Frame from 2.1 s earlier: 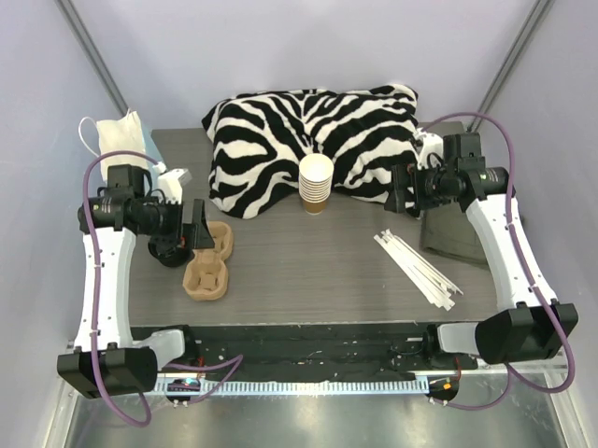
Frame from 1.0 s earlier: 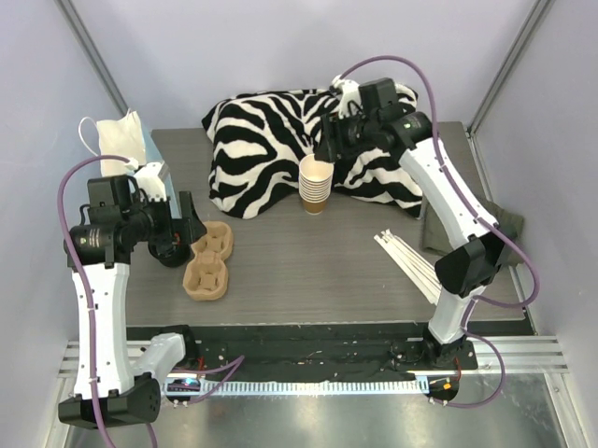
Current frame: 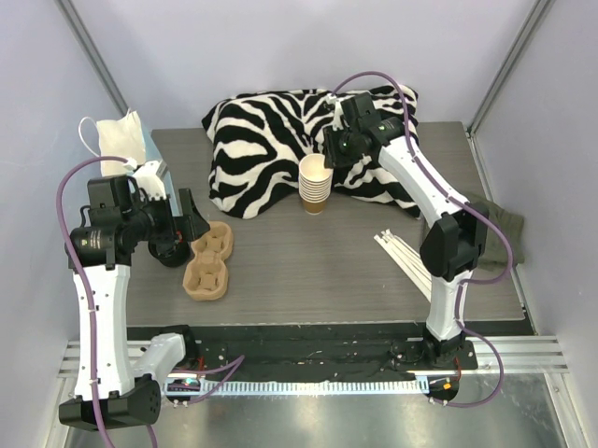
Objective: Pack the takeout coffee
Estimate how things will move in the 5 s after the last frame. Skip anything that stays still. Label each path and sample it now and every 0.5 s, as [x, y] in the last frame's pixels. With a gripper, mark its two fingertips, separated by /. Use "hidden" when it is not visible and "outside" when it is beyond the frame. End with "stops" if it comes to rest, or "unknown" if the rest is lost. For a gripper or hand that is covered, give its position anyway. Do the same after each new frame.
brown paper cup: [316, 174] [313, 174] [315, 162] [319, 155] [318, 209] [311, 257] stops
robot's left gripper: [176, 227]/[209, 225] [176, 227]/[209, 225] [178, 226]/[210, 224] [179, 226]/[211, 224] [181, 236]/[212, 240] [177, 247]/[208, 254] [173, 253]/[203, 264] [167, 256]/[197, 270] [163, 257]/[192, 272] [165, 250]/[188, 267] [172, 246]/[187, 255]
robot's right gripper: [326, 166]/[334, 164] [329, 165]/[329, 164] [331, 153]/[331, 153] [338, 121]/[338, 121] [330, 213]/[330, 213] [322, 237]/[323, 237] [323, 243]/[324, 242] [321, 246]/[326, 242] [315, 233]/[338, 216] [313, 218]/[335, 200] [313, 220]/[336, 202]

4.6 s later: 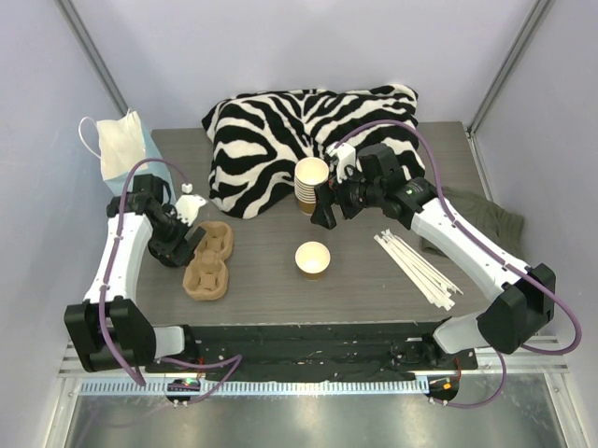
robot's left gripper: [167, 248]/[189, 263] [172, 244]/[187, 252] [176, 244]/[186, 249] [176, 240]/[184, 244] [178, 243]/[185, 246] [180, 245]/[181, 245] [175, 243]/[175, 243] [173, 246]/[173, 246] [166, 242]/[179, 247] [165, 243]/[174, 246] [172, 243]/[178, 245]

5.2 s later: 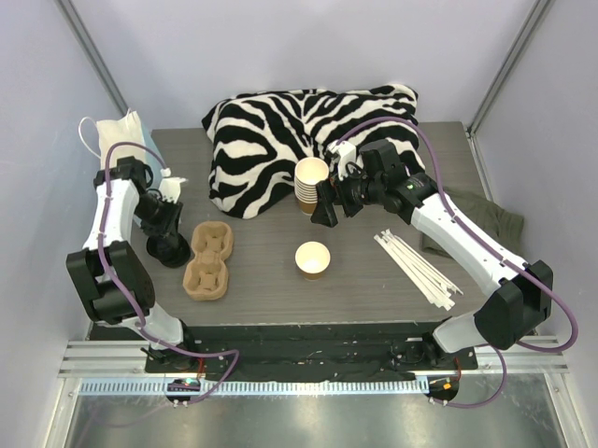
black plastic lid: [165, 245] [164, 245] [163, 245] [163, 245] [163, 245] [162, 244] [176, 241] [213, 237] [249, 235] [270, 261] [279, 267]
robot's left gripper: [172, 243]/[177, 245] [173, 244]/[173, 244] [169, 241]/[174, 242] [171, 240]/[177, 241] [170, 241]/[176, 241] [173, 241]/[174, 241] [170, 238]/[170, 238] [196, 220]/[196, 220] [256, 244]/[256, 244] [277, 271]/[277, 271] [281, 282]/[281, 282]
robot's right gripper: [313, 219]/[334, 202] [312, 220]/[334, 203] [312, 220]/[333, 204] [312, 221]/[333, 204] [312, 221]/[333, 204] [312, 220]/[333, 204] [312, 220]/[333, 203] [314, 211]/[334, 190] [335, 238]/[344, 193] [299, 276]/[286, 239] [284, 271]/[278, 261]

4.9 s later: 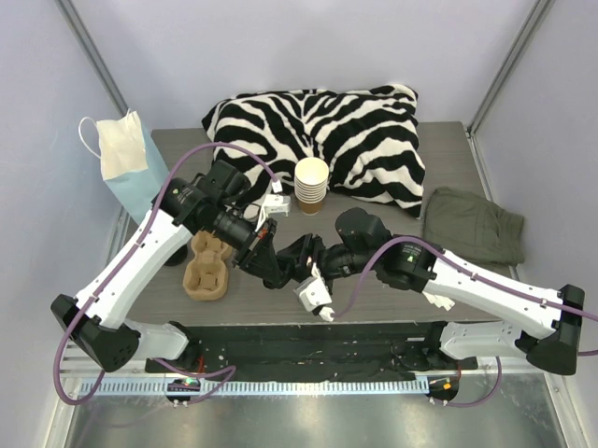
black plastic lid: [278, 271] [284, 248] [290, 225] [292, 217] [292, 220] [292, 224] [292, 226] [291, 233] [297, 251] [306, 256] [310, 257]
robot's left gripper: [281, 281]/[281, 281] [259, 213]/[263, 229] [213, 196]/[237, 215] [257, 207]/[269, 217] [263, 209]/[273, 217] [274, 209]/[282, 216] [280, 213]/[281, 214] [281, 218]/[281, 219] [287, 238]/[287, 238] [300, 249]/[300, 249] [304, 244]/[304, 244]
robot's right gripper: [286, 272]/[277, 255] [285, 263]/[284, 259] [301, 205]/[303, 203] [290, 216]/[291, 216] [291, 222]/[292, 222] [291, 226]/[292, 226] [291, 227]/[292, 228] [291, 230]/[296, 231] [323, 219]/[339, 218] [342, 243]/[348, 243] [338, 245]/[343, 246]

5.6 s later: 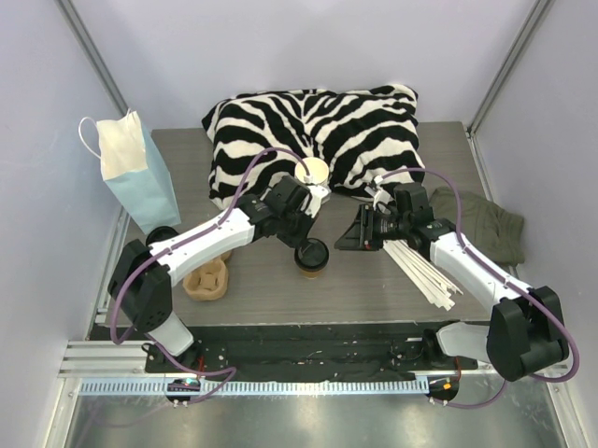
robot's left gripper: [304, 242]/[304, 242] [298, 241]/[309, 250] [297, 230]/[305, 235] [314, 249]/[317, 249] [313, 256]/[314, 256] [314, 243]/[314, 244] [310, 259]/[311, 259] [308, 251]/[308, 251] [308, 247]/[308, 247] [296, 229]/[303, 231] [294, 249]/[298, 252]
robot's right gripper: [336, 245]/[340, 247] [335, 247]/[340, 248] [324, 248]/[326, 249] [320, 258]/[321, 259] stops

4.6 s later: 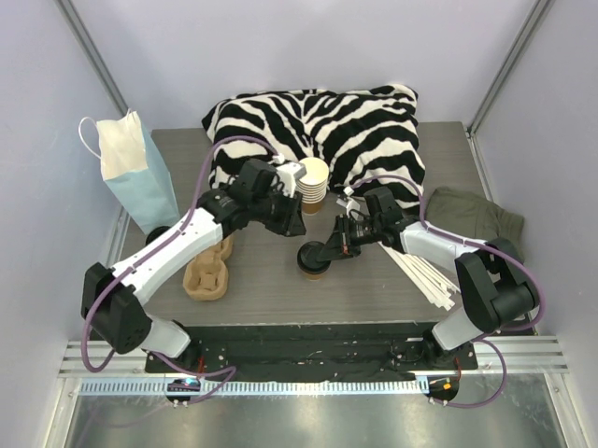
robot's left gripper: [299, 228]/[305, 231] [293, 249]/[297, 252] [301, 232]/[306, 237] [305, 247]/[307, 249] [305, 243]/[308, 246] [297, 270]/[300, 273] [299, 257]/[304, 263] [300, 248]/[306, 252] [308, 257]/[311, 260] [312, 241]/[315, 244] [299, 268]/[302, 271]
robot's right gripper: [319, 258]/[320, 258] [319, 258]/[320, 258] [319, 258]/[320, 258] [318, 258]/[319, 259] [319, 258]/[319, 258] [319, 258]/[319, 258] [319, 256]/[319, 256] [319, 242]/[321, 242] [319, 248]/[321, 249] stops

